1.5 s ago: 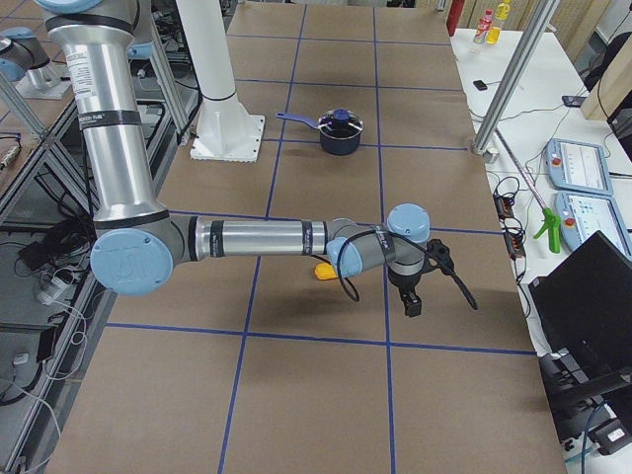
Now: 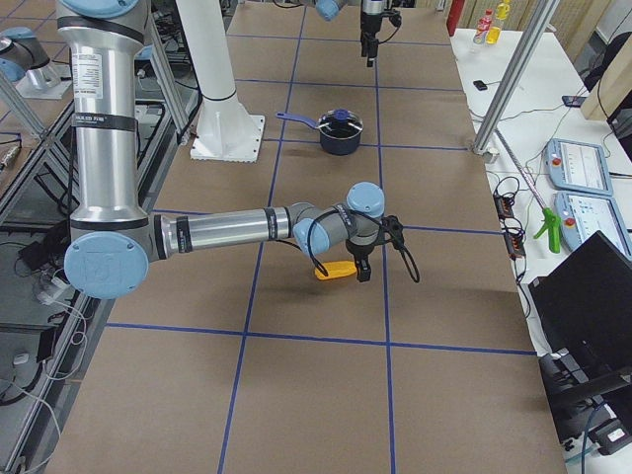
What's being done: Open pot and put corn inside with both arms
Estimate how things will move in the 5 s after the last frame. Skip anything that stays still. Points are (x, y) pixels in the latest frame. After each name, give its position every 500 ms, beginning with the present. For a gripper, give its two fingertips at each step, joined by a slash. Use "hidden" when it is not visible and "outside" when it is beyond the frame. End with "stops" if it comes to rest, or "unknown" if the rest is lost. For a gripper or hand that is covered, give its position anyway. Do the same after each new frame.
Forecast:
left gripper: (370, 67)/(370, 63) (359, 80)/(359, 75) (347, 92)/(347, 88) (341, 102)/(341, 97) (341, 109)/(341, 104) (341, 115)/(341, 110) stops
right gripper: (364, 281)/(362, 272) (358, 279)/(356, 269) (352, 277)/(351, 267) (348, 277)/(347, 266) (346, 277)/(345, 266) (345, 278)/(344, 267) stops

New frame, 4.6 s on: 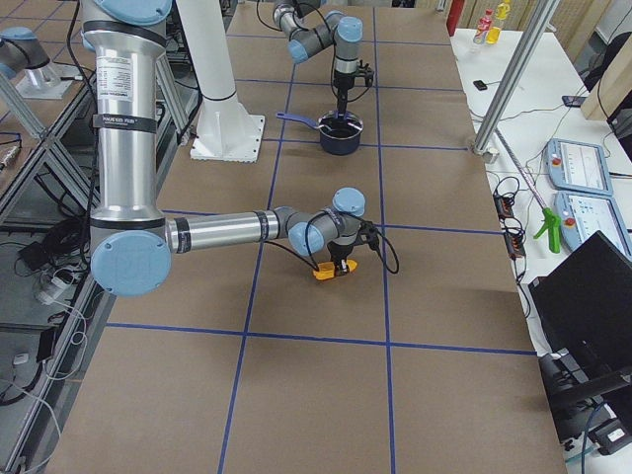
yellow corn cob: (335, 270) (334, 270) (336, 267) (341, 260) (345, 254) (351, 243) (355, 220) (359, 193) (363, 165) (360, 146) (353, 130)
glass lid with blue knob: (341, 121) (341, 121) (341, 121) (341, 121) (341, 121) (341, 121) (347, 113) (356, 100) (364, 88) (372, 78) (379, 70)
left gripper: (341, 118)/(341, 115) (341, 118)/(341, 115) (341, 118)/(341, 115) (341, 118)/(341, 115) (341, 118)/(341, 114) (341, 118)/(341, 114) (348, 108)/(348, 105) (356, 96)/(356, 92) (364, 83)/(364, 79) (372, 74)/(372, 70) (379, 65)/(379, 62)
right gripper: (343, 275)/(339, 267) (343, 275)/(339, 267) (345, 272)/(341, 264) (349, 267)/(345, 258) (353, 260)/(349, 252) (360, 249)/(355, 241) (364, 226)/(362, 219) (368, 199)/(369, 191) (372, 171)/(376, 164) (368, 151)/(374, 144) (360, 135)/(368, 128)

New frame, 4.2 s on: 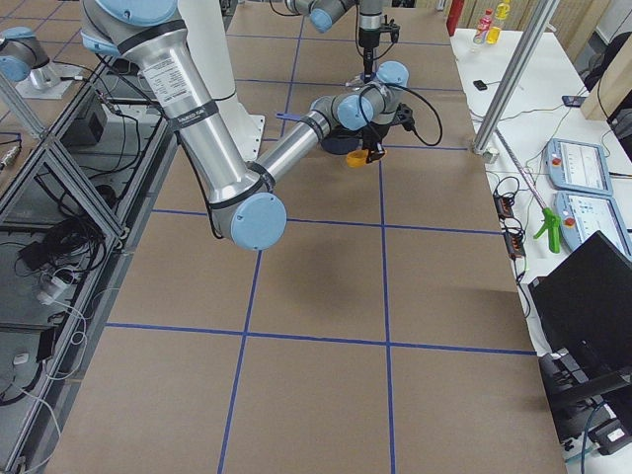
yellow corn cob: (364, 156) (357, 140) (350, 125) (344, 114) (343, 120) (342, 127) (341, 132) stops
glass lid with blue knob: (367, 84) (374, 75) (381, 67) (386, 60) (386, 60) (387, 60) (387, 59) (388, 58) (388, 58) (384, 56) (377, 53)
left gripper: (367, 79)/(367, 75) (374, 71)/(374, 67) (381, 63)/(381, 59) (386, 56)/(386, 52) (386, 56)/(386, 52) (387, 56)/(387, 52) (387, 55)/(387, 51) (388, 54)/(388, 50) (388, 53)/(388, 49) (384, 51)/(384, 47) (377, 49)/(377, 45)
right gripper: (373, 162)/(378, 155) (365, 146)/(372, 139) (358, 129)/(365, 122) (352, 117)/(360, 110) (352, 118)/(358, 111) (352, 119)/(357, 112) (353, 121)/(357, 115) (365, 133)/(370, 127) (376, 144)/(383, 139) (382, 154)/(390, 149) (385, 162)/(394, 158)

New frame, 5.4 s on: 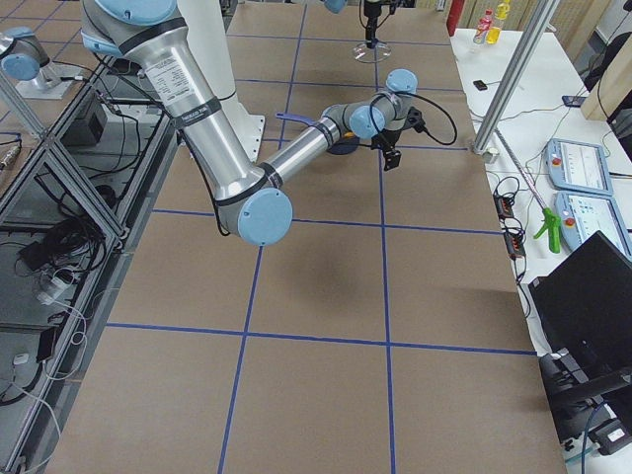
glass lid with blue knob: (371, 51) (364, 52) (358, 54) (358, 58) (357, 60) (356, 63) stops
left gripper: (371, 47)/(371, 43) (363, 48)/(364, 44) (357, 50)/(358, 46) (357, 54)/(358, 50) (356, 56)/(357, 52) (355, 59)/(356, 55) (357, 58)/(357, 53) (359, 52)/(359, 47) outside outside outside
right gripper: (388, 170)/(397, 165) (386, 174)/(395, 169) (384, 177)/(393, 172) (383, 179)/(392, 174) (383, 179)/(392, 174) (383, 179)/(392, 174) (387, 180)/(396, 175) (396, 181)/(405, 176) (406, 207)/(415, 202) (417, 241)/(425, 236) (392, 298)/(398, 297)

